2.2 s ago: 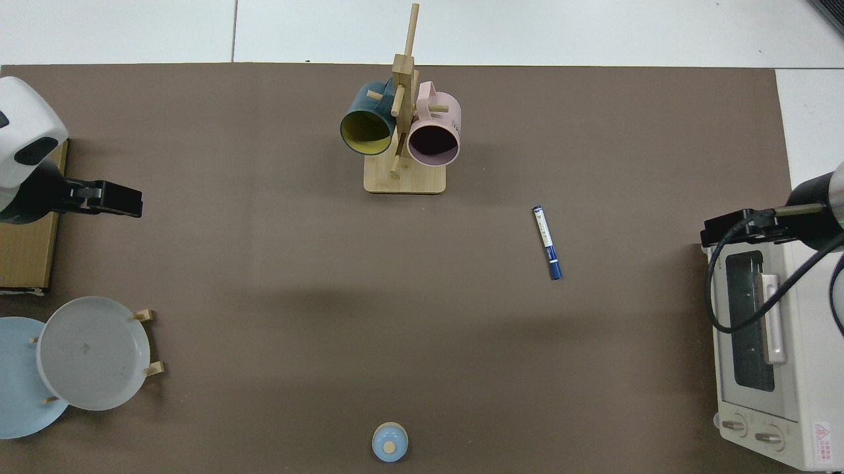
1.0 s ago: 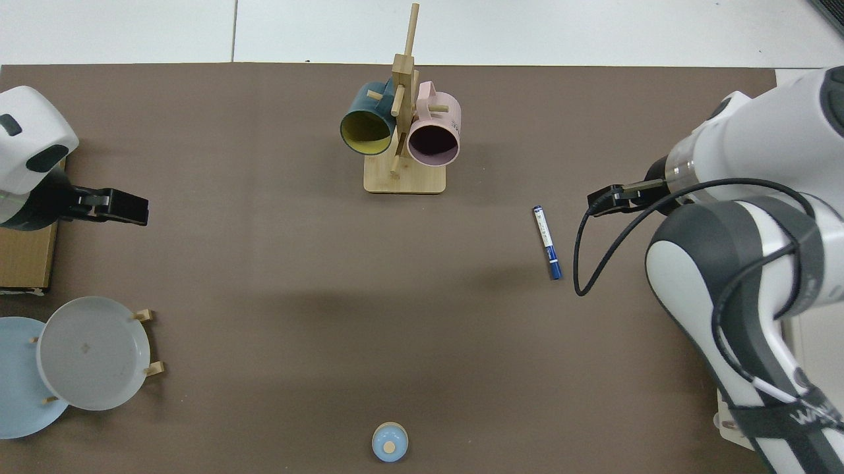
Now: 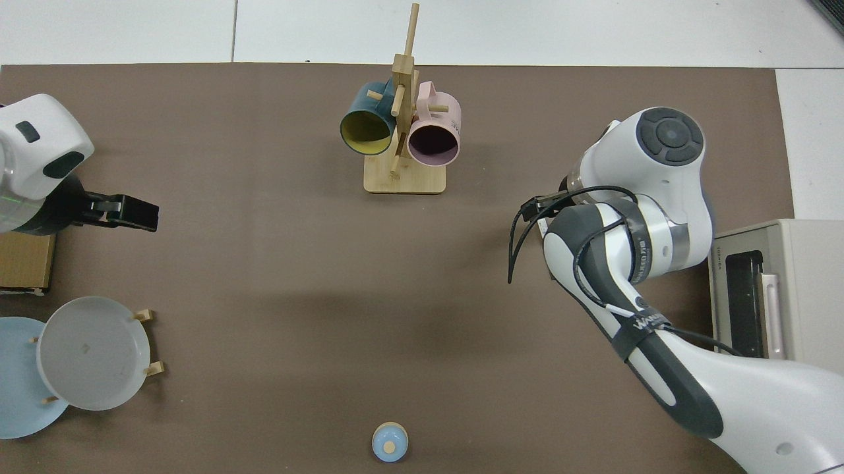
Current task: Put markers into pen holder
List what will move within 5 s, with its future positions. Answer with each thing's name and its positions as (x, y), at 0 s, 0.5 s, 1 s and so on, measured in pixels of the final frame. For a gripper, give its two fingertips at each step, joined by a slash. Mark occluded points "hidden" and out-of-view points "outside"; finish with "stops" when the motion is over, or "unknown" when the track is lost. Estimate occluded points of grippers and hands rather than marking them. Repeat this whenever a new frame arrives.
blue and white marker: hidden hidden hidden hidden (547, 233) (521, 232) (484, 231) (433, 236) (404, 249) stops
robot's left gripper: (152, 224)/(84, 220) (156, 227)/(88, 223) (156, 227)/(88, 223) (162, 227)/(95, 224) (175, 228)/(111, 211) (211, 251)/(171, 199) (261, 265)/(236, 204) (333, 273)/(308, 209) (385, 299)/(360, 236) (393, 293)/(373, 249) (385, 273)/(379, 261)
robot's right gripper: (579, 208)/(532, 218) (569, 212)/(526, 223) (554, 220)/(537, 225) (548, 218)/(540, 219) (546, 208)/(538, 207) (551, 208)/(541, 204) (504, 213)/(497, 206) (460, 225)/(455, 215) (432, 240)/(427, 230) stops

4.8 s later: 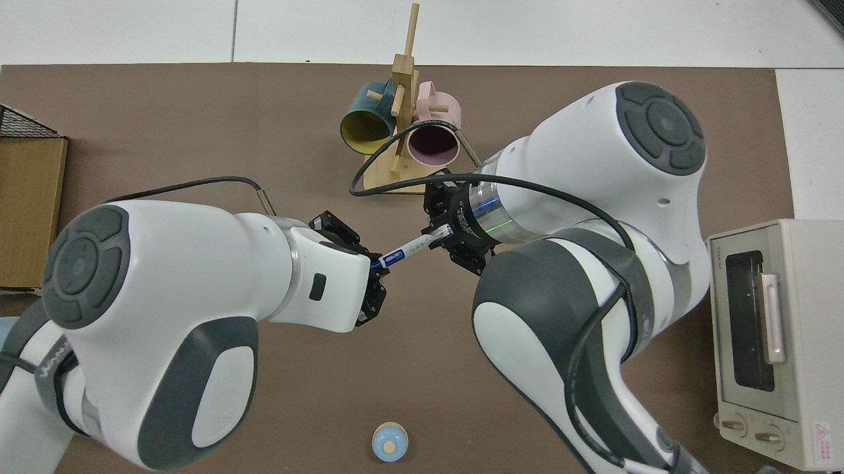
blue and white marker: (405, 252) (411, 253) (389, 257) (342, 255) (237, 245) (113, 226) (11, 196) hidden hidden hidden hidden
robot's left gripper: (385, 273)/(379, 261) (387, 275)/(381, 264) (368, 276)/(362, 265) (320, 274)/(315, 263) (211, 261)/(207, 249) (80, 240)/(78, 226) outside outside outside outside outside
robot's right gripper: (433, 244)/(428, 233) (445, 257)/(420, 220) (597, 230)/(538, 202) (693, 209)/(627, 211) (731, 216)/(663, 215) (739, 231)/(670, 231) stops

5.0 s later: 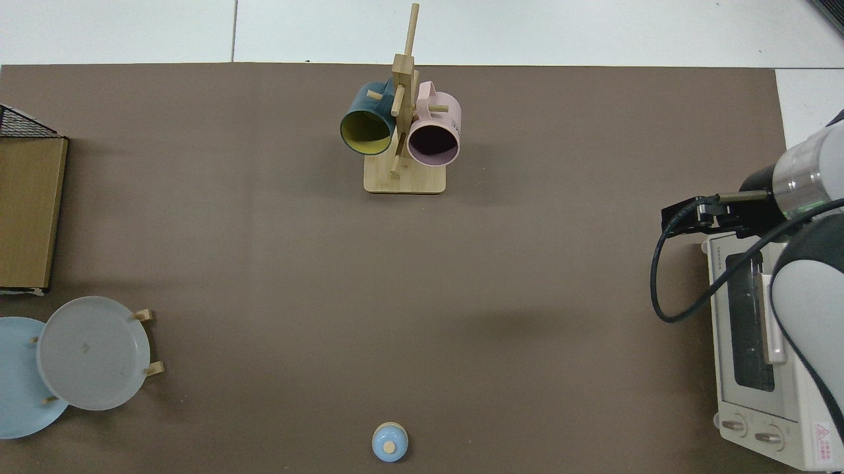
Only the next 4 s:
robot's left gripper: outside outside outside outside (51, 218)/outside (149, 201)/(78, 198) (152, 217)/(80, 215) (152, 222)/(79, 221) (164, 211)/(93, 208)

